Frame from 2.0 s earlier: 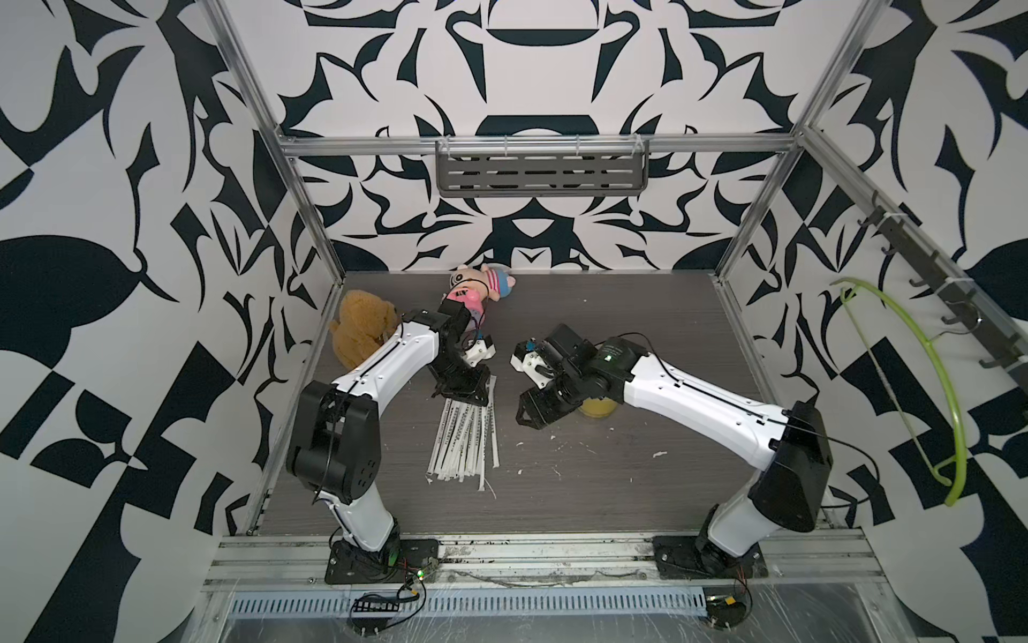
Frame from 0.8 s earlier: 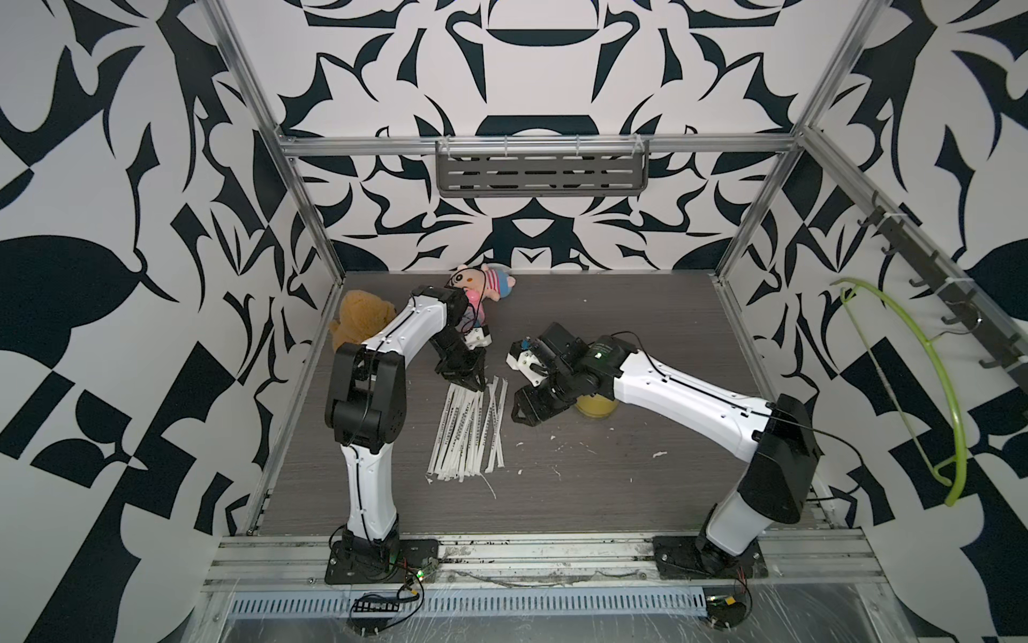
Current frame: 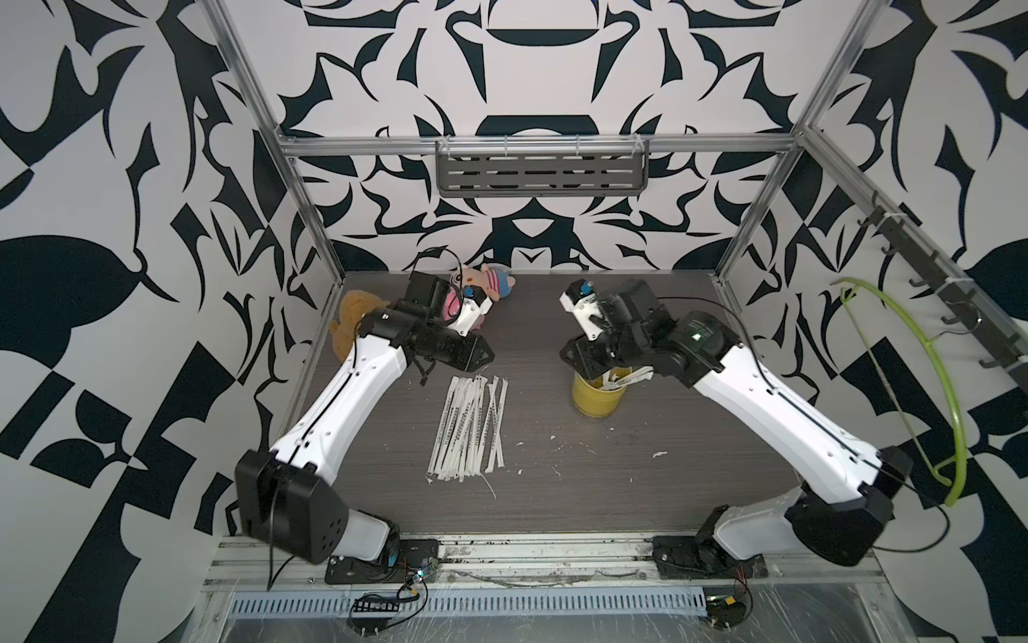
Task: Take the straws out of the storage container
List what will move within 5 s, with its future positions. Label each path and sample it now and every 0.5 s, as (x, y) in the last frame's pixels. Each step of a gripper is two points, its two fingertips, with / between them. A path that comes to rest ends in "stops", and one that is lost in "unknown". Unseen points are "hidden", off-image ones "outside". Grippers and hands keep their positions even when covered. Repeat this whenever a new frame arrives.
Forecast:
white paper-wrapped straw: (618, 384) (618, 384) (618, 384) (616, 385) (614, 386) (614, 387) (620, 390) (616, 407) (563, 432) (500, 434) (495, 432)
robot's left gripper: (483, 355)/(492, 359) (564, 383)/(570, 401) (592, 392)/(597, 408) (584, 395)/(590, 411) (584, 392)/(590, 408) (583, 393)/(589, 409) (577, 388)/(583, 405) (561, 385)/(568, 402) (518, 401)/(527, 417) (477, 414)/(488, 428) (476, 419)/(486, 433)
robot's right gripper: (560, 357)/(572, 350) (660, 355)/(674, 354) (622, 393)/(632, 390) (598, 392)/(608, 388) (602, 384)/(610, 381) (609, 384)/(614, 383) (633, 373)/(635, 373) (655, 382)/(655, 382) (562, 405)/(562, 405) (499, 404)/(499, 404) (494, 408)/(494, 408)

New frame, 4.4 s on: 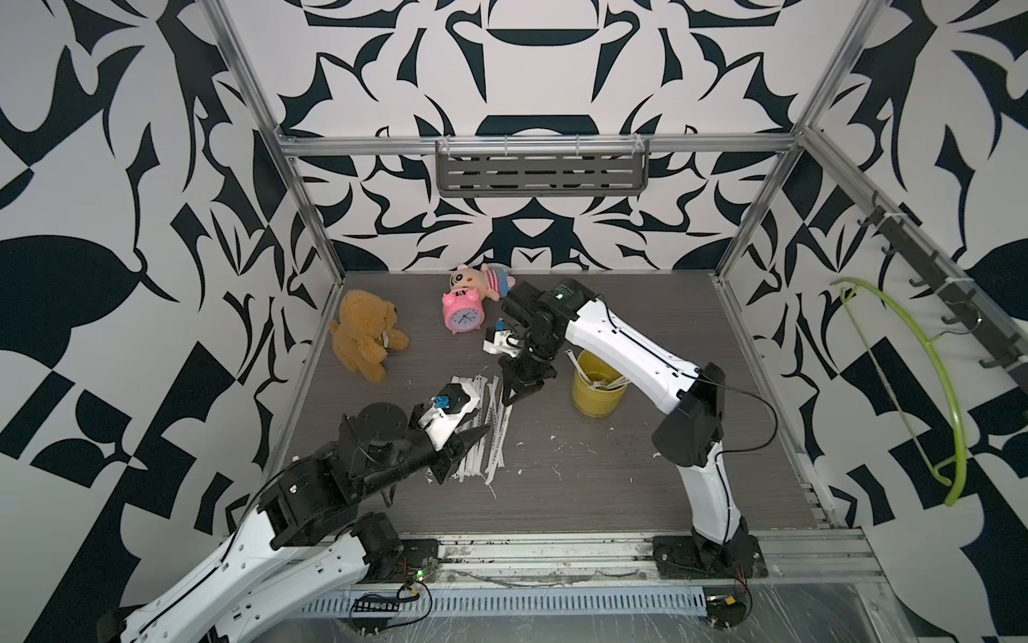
white paper-wrapped straw: (501, 434) (496, 433) (490, 431) (485, 430) (480, 425) (476, 420) (472, 420) (452, 426) (443, 428) stops
robot's left gripper: (478, 412)/(489, 426) (475, 419)/(486, 433) (477, 420)/(487, 433) (478, 419)/(488, 433) (479, 418)/(489, 431) (477, 414)/(488, 426) (472, 408)/(484, 418) (469, 407)/(480, 416) (478, 405)/(487, 413) (539, 386)/(546, 395) (621, 354)/(625, 363)
robot's right gripper: (506, 404)/(506, 404) (493, 407)/(493, 407) (493, 401)/(493, 401) (492, 400)/(492, 400) (486, 383)/(489, 382) (476, 376)/(491, 373) (472, 378)/(495, 371) (471, 381)/(495, 365) (474, 349)/(496, 336) (548, 315)/(564, 308) (630, 318)/(642, 317)

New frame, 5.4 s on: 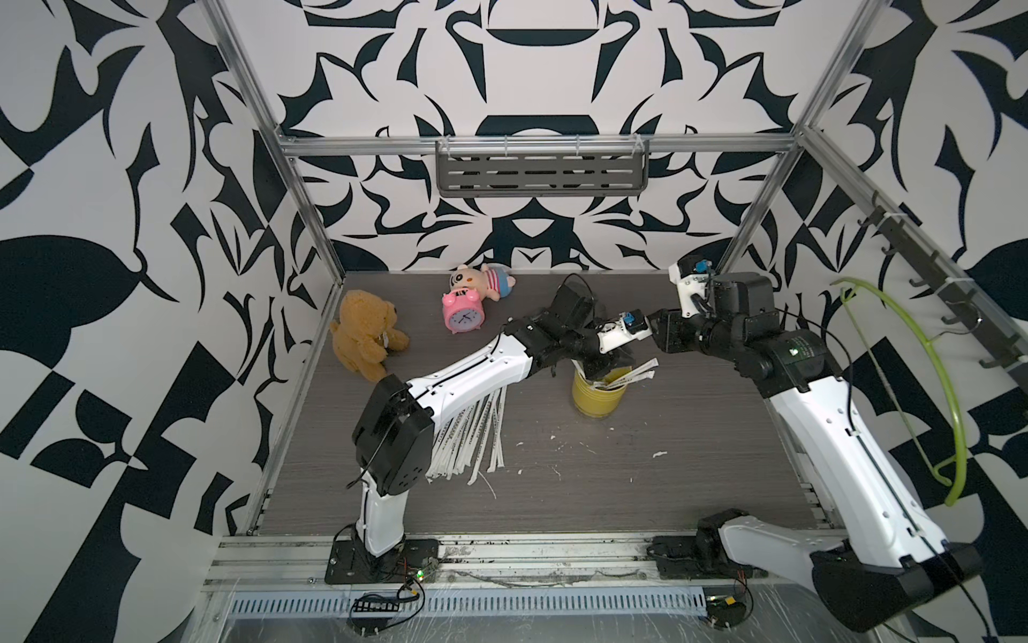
white paper-wrapped straw: (622, 381) (622, 381) (622, 380) (622, 378) (622, 376) (622, 375) (622, 375) (624, 373) (625, 367) (626, 354) (625, 334)
white paper-wrapped straw: (617, 386) (617, 386) (617, 386) (617, 386) (617, 386) (617, 386) (613, 383) (607, 380) (602, 377) (598, 376) (595, 372)
robot's left gripper: (631, 354)/(633, 362) (633, 357)/(634, 366) (638, 369)/(638, 377) (639, 371)/(639, 377) (633, 364)/(633, 368) (636, 356)/(637, 362) (635, 361)/(636, 366) (638, 362)/(638, 364) (640, 351)/(640, 352) (646, 328)/(646, 329) (647, 316)/(647, 317)
robot's right gripper: (641, 321)/(653, 320) (643, 322)/(659, 320) (656, 339)/(676, 340) (665, 350)/(685, 352) (661, 354)/(679, 355) stops

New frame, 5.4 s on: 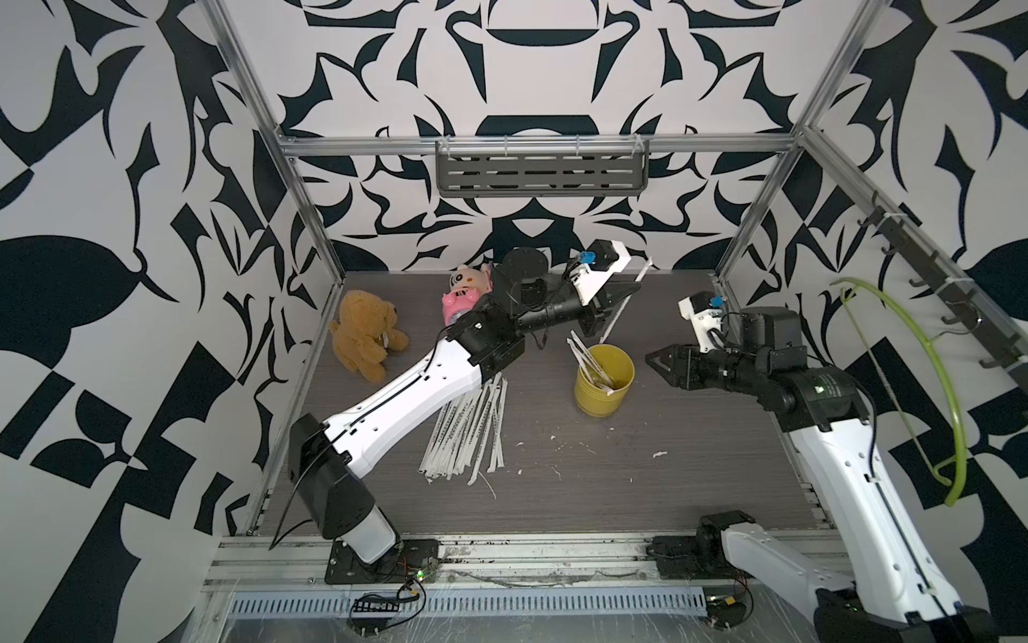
white paper-wrapped straw: (623, 305) (504, 343) (473, 425) (479, 432) stops
robot's left gripper: (636, 282)/(636, 283) (497, 310)/(498, 311) (482, 390)/(482, 390) (492, 399)/(492, 399) (487, 393)/(493, 393) (484, 376)/(491, 376) (484, 362)/(492, 362) stops
robot's right gripper: (645, 358)/(658, 357) (598, 356)/(610, 353) (590, 346)/(602, 343) (593, 345)/(606, 342) (594, 350)/(610, 345) (586, 358)/(601, 352) (581, 365)/(590, 361) (580, 361)/(586, 357) (582, 357)/(589, 353) (583, 347)/(590, 343) (587, 341)/(599, 336)

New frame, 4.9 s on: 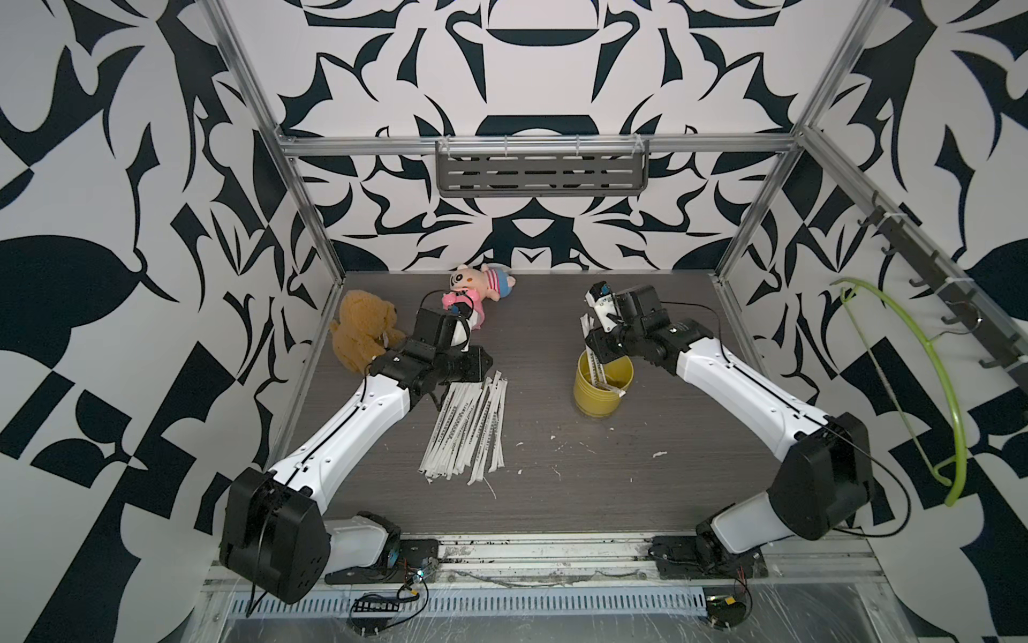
white paper-wrapped straw: (599, 357) (603, 355) (606, 354) (610, 355) (617, 349) (621, 332) (562, 347) (502, 413) (485, 428) stops
robot's left gripper: (484, 362)/(491, 362) (484, 364)/(491, 364) (484, 364)/(491, 364) (485, 364)/(491, 363) (484, 359)/(490, 359) (487, 355)/(492, 355) (491, 367)/(501, 370) (450, 387)/(468, 389) (443, 390)/(462, 393) (444, 392)/(462, 395) (459, 378)/(475, 381)
robot's right gripper: (587, 342)/(598, 337) (599, 335)/(610, 331) (601, 337)/(610, 334) (605, 338)/(607, 337) (617, 330)/(618, 330) (640, 291)/(640, 291) (568, 312)/(568, 312) (492, 385)/(492, 385) (488, 393)/(488, 393) (482, 383)/(492, 384) (493, 349)/(502, 349)

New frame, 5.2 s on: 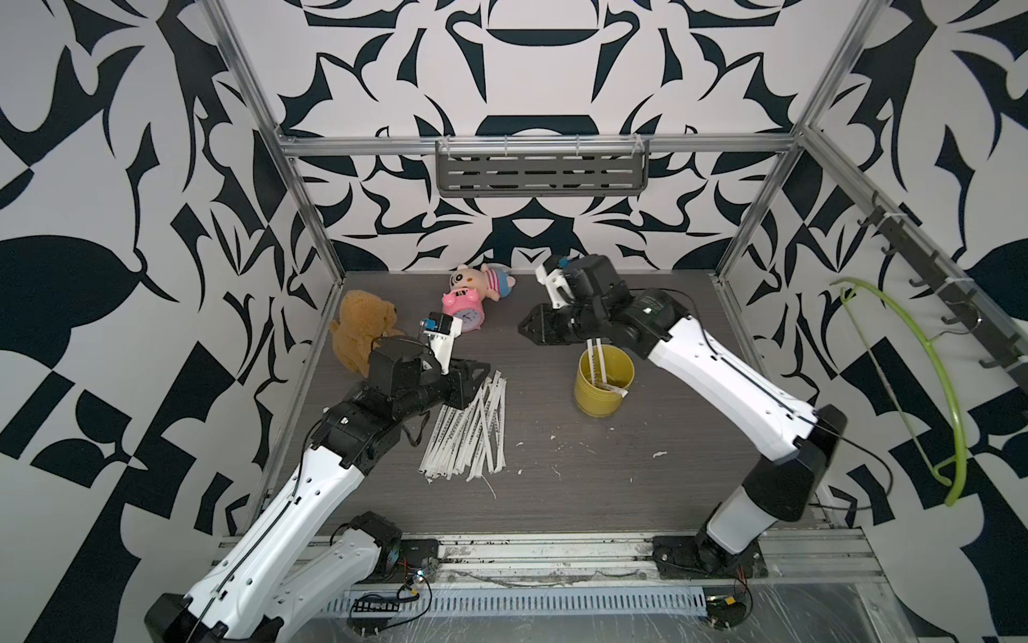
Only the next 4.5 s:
white paper-wrapped straw: (601, 357) (601, 357) (601, 357) (601, 357) (602, 357) (603, 357) (606, 356) (611, 354) (615, 349) (614, 335)
robot's left gripper: (476, 365)/(489, 368) (555, 368)/(567, 376) (605, 345)/(617, 352) (590, 338)/(604, 341) (593, 337)/(607, 341) (595, 335)/(609, 338) (598, 336)/(604, 338) (610, 336)/(612, 337) (623, 319)/(624, 320) (622, 307)/(623, 308)
robot's right gripper: (520, 329)/(528, 329) (604, 313)/(612, 313) (614, 321)/(623, 321) (618, 327)/(626, 326) (619, 327)/(627, 327) (619, 328)/(627, 328) (619, 329)/(626, 328) (621, 329)/(628, 329) (630, 326)/(637, 326) (623, 331)/(631, 330)

